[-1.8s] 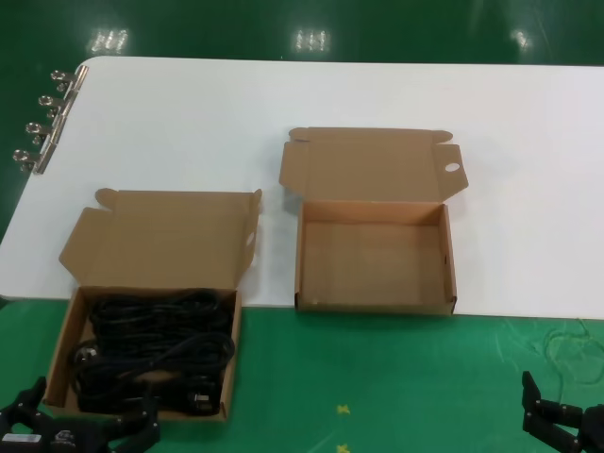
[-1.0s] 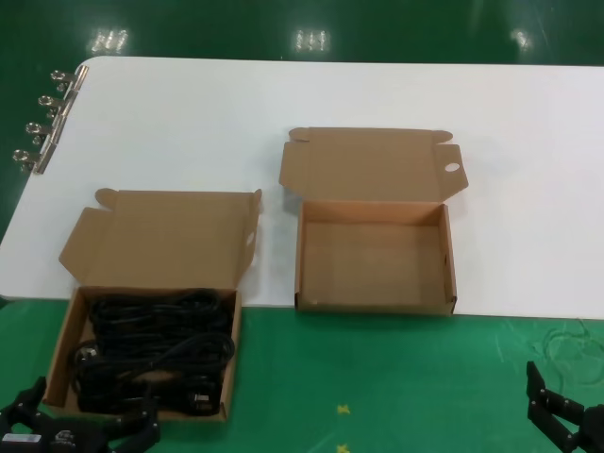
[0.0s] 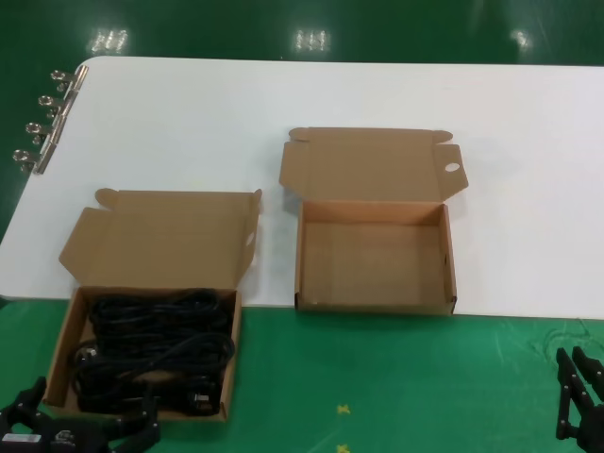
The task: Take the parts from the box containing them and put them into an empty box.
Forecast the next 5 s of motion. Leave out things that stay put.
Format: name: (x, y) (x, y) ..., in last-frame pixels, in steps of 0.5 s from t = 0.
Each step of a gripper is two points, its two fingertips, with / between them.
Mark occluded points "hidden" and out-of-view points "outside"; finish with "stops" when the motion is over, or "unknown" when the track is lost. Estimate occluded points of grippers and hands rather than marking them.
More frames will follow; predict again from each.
bundled black power cord: (154, 364) (154, 364) (154, 364) (154, 364) (154, 364) (154, 364) (154, 364) (154, 364) (154, 363) (153, 358) (159, 333)
robot's left gripper: (50, 382)/(154, 388) (50, 382)/(154, 388) (53, 370)/(156, 380) (75, 326)/(162, 382) (116, 310)/(150, 399) (119, 311)/(129, 402) (143, 304)/(157, 390) (146, 304)/(161, 376) (152, 330)/(161, 376) (156, 349)/(159, 366) (159, 332)/(162, 345)
robot's right gripper: (556, 377)/(578, 376) (562, 376)/(570, 376) (557, 377)/(576, 376) (547, 380)/(589, 377) (531, 389)/outside (525, 394)/outside stops

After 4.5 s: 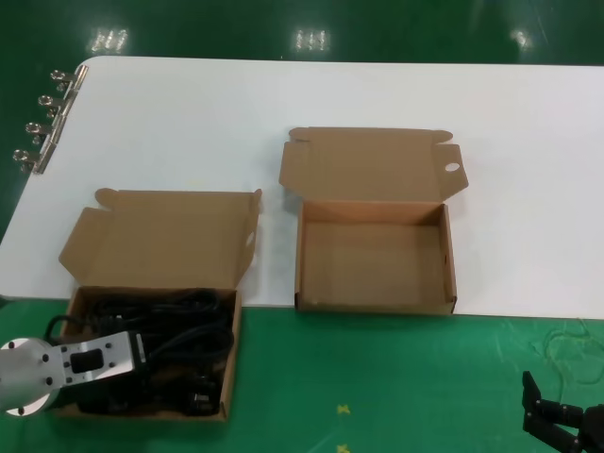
bundled black power cord: (153, 358) (159, 333) (248, 270) (343, 263) (385, 267) (365, 257) (395, 273) stops
robot's left gripper: (156, 349)/(159, 366) (159, 332)/(162, 345) (250, 257)/(254, 269) (348, 261)/(351, 274) (385, 255)/(387, 267) (368, 247)/(370, 261) (356, 233)/(360, 261) (334, 222)/(346, 277) (293, 232)/(324, 305) (233, 262)/(287, 332) (177, 296)/(250, 353)

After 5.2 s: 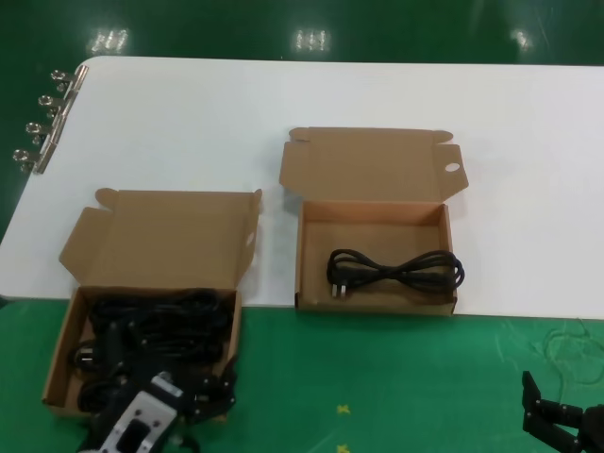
robot's left gripper: (155, 310)/(235, 360) (102, 345)/(196, 376) (62, 374)/(164, 386) (61, 375)/(163, 386) (58, 377)/(161, 387) (55, 379)/(158, 387) (52, 381)/(156, 388) stops

